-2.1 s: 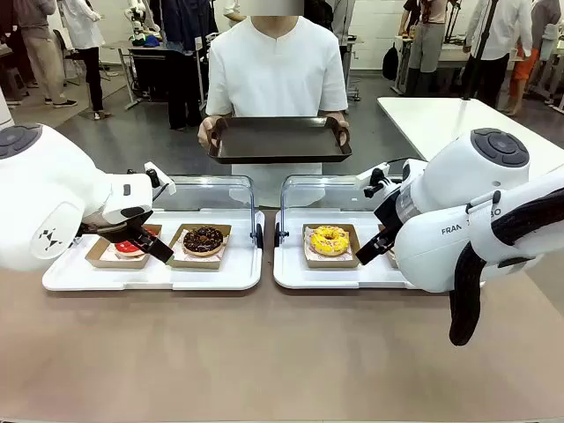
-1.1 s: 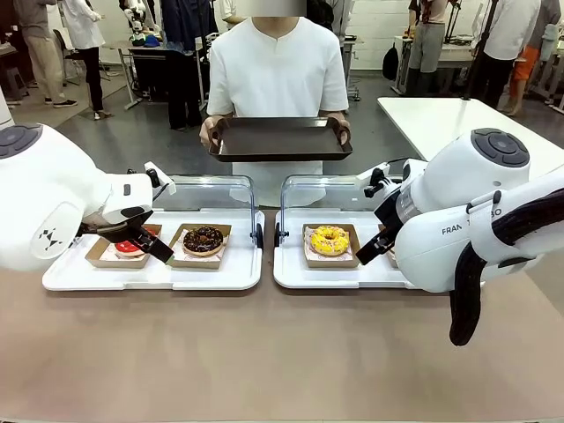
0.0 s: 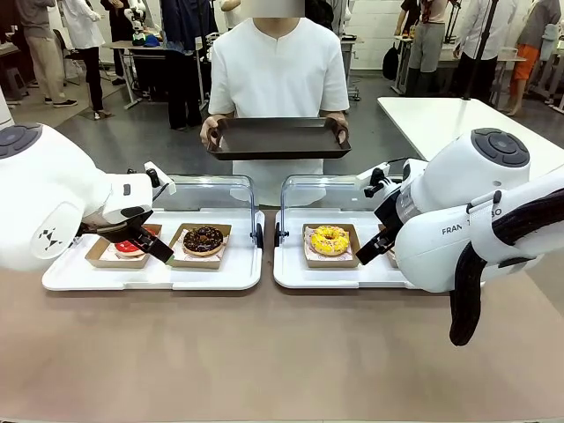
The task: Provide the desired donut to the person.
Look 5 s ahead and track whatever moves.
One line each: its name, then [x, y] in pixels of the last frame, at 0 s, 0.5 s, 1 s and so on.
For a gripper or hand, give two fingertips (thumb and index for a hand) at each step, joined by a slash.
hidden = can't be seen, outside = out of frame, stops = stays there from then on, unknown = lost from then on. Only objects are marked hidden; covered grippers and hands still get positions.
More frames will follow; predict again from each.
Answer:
hand on the right: [339, 123]/[341, 141] [339, 122]/[341, 140] [340, 122]/[342, 140] [340, 122]/[342, 140] [341, 123]/[343, 141] [340, 123]/[342, 142] [339, 123]/[341, 141] [338, 123]/[340, 140] [338, 122]/[339, 141] [339, 111]/[340, 118] [327, 110]/[327, 109]
robot's left gripper: [170, 261]/[142, 241] [150, 249]/[120, 226] [116, 213]/[81, 184] [118, 217]/[83, 190] [103, 170]/[93, 160] [20, 143]/[43, 136] outside outside outside outside outside
robot's right gripper: [390, 240]/[361, 260] [411, 229]/[379, 252] [489, 184]/[448, 217] [486, 196]/[446, 228] [509, 181]/[494, 191] outside outside outside outside outside outside

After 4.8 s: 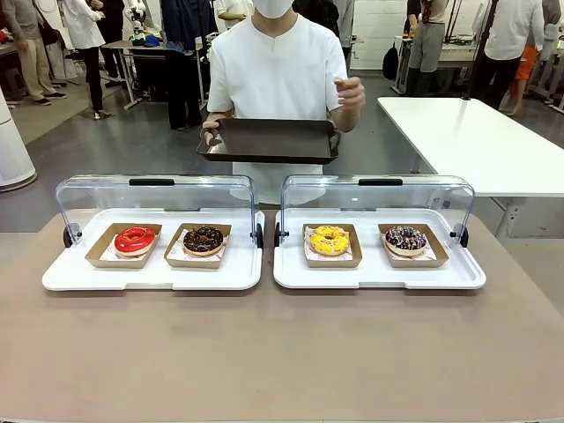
dark brown serving tray: [269, 141] [269, 136] [264, 136] [257, 137] [252, 139] [256, 139] [260, 139] [266, 138] [268, 136] stops
hand on the left: [218, 124]/[210, 143] [218, 122]/[210, 138] [215, 122]/[206, 138] [207, 123]/[198, 140] [202, 125]/[193, 143] [206, 124]/[197, 142] [211, 124]/[202, 141] [214, 122]/[206, 140] [216, 121]/[208, 139] stops
hand on the right: [338, 95]/[336, 83] [311, 133]/[314, 148] [325, 144]/[328, 167] [320, 145]/[323, 171] [316, 147]/[317, 174] [317, 145]/[318, 171] [318, 143]/[320, 168] stops
robot's right gripper: outside outside outside outside outside outside [465, 130]/[480, 134] [399, 185]/[410, 200] [384, 208]/[399, 229] [386, 207]/[400, 227] [376, 209]/[389, 233]

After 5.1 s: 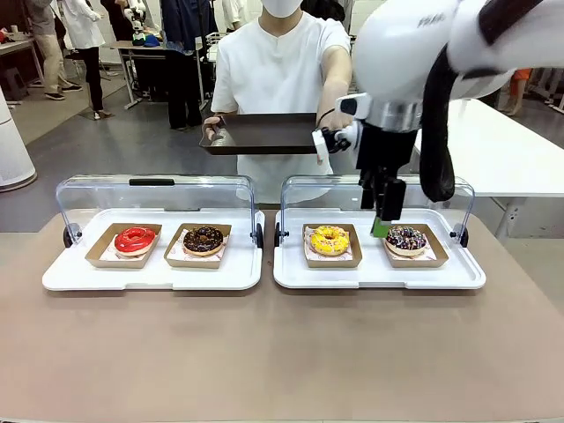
hand on the right: [319, 139]/[320, 164] [318, 139]/[318, 164] [317, 139]/[318, 164] [315, 140]/[316, 164] [317, 140]/[318, 165] [319, 141]/[321, 167] [321, 141]/[323, 167] [322, 141]/[324, 167] [322, 139]/[324, 164] [340, 119]/[337, 132] [343, 123]/[343, 140]
robot's right gripper: [370, 210]/[382, 235] [356, 218]/[362, 245] [356, 218]/[361, 245] [357, 222]/[361, 250] [350, 241]/[352, 269] [351, 248]/[352, 275] [352, 250]/[352, 277] [349, 261]/[349, 272] [349, 265]/[349, 268] stops

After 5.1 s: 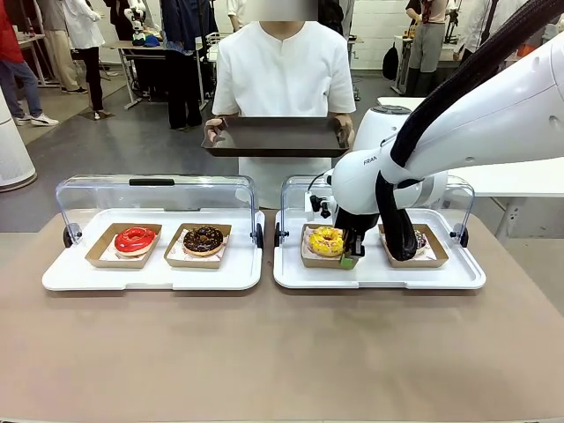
yellow donut in a cardboard box: [329, 246] [330, 219] [331, 192] [327, 159] [318, 143] [318, 143] [318, 143] [313, 135] [305, 123] [300, 114] [309, 121]
dark brown serving tray: [275, 137] [276, 137] [278, 136] [278, 136] [276, 136] [273, 145] [271, 154] stops
hand on the left: [221, 122]/[212, 140] [222, 121]/[213, 140] [223, 121]/[214, 139] [222, 120]/[214, 139] [217, 121]/[208, 139] [209, 130]/[197, 148] [203, 136]/[192, 156] stops
hand on the right: [343, 125]/[344, 144] [343, 124]/[344, 143] [343, 123]/[344, 142] [344, 122]/[345, 142] [348, 121]/[348, 141] [352, 128]/[353, 148] [355, 136]/[354, 158] [352, 136]/[354, 159] [348, 135]/[353, 158] stops
robot's right gripper: [345, 264]/[345, 265] [336, 255]/[336, 255] [353, 219]/[353, 220] [348, 148]/[348, 148] [341, 136]/[341, 136] [341, 136]/[341, 136] [341, 136]/[341, 136] [341, 136]/[341, 136] [334, 127]/[334, 127] [321, 109]/[321, 109] [328, 115]/[328, 116]

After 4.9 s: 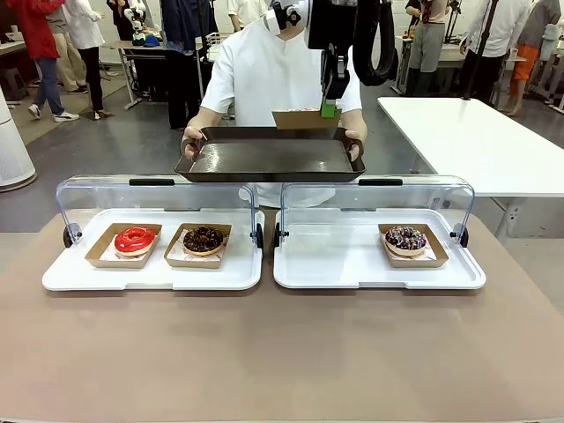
yellow donut in a cardboard box: [307, 119] [316, 130] [320, 141] [323, 152] [324, 156] [322, 154] [321, 151] [320, 149] stops
hand on the left: [201, 137]/[189, 157] [203, 135]/[192, 155] [203, 136]/[193, 157] [203, 137]/[192, 158] [201, 136]/[192, 158] [199, 135]/[190, 157] [200, 134]/[191, 155] [200, 132]/[191, 154] [202, 131]/[193, 152] [209, 131]/[200, 151] [217, 131]/[207, 151]
hand on the right: [346, 134]/[354, 158] [351, 133]/[356, 158] [352, 135]/[356, 159] [352, 137]/[356, 161] [352, 136]/[356, 159] [350, 135]/[354, 157] [348, 133]/[353, 154] [345, 130]/[352, 150] [343, 128]/[351, 147] stops
robot's right gripper: [326, 116]/[326, 116] [335, 125]/[335, 125] [339, 147]/[339, 147] [340, 146]/[345, 158] [341, 140]/[347, 157] [341, 135]/[348, 152] [347, 134]/[356, 153] [403, 132]/[417, 158] [421, 147]/[436, 175] stops

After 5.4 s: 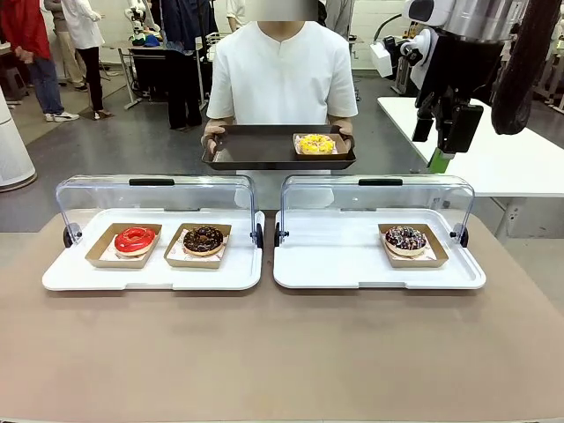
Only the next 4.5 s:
hand on the right: [340, 130]/[347, 147] [339, 130]/[346, 148] [339, 130]/[346, 147] [339, 130]/[344, 147] [339, 130]/[343, 147] [338, 130]/[342, 147] [340, 129]/[344, 144] [353, 131]/[357, 147] [382, 136]/[387, 156] [411, 142]/[418, 166]
robot's right gripper: [420, 143]/[435, 171] [420, 142]/[435, 171] [493, 106]/[519, 134] outside [561, 169]/outside [559, 173]/outside outside outside stops

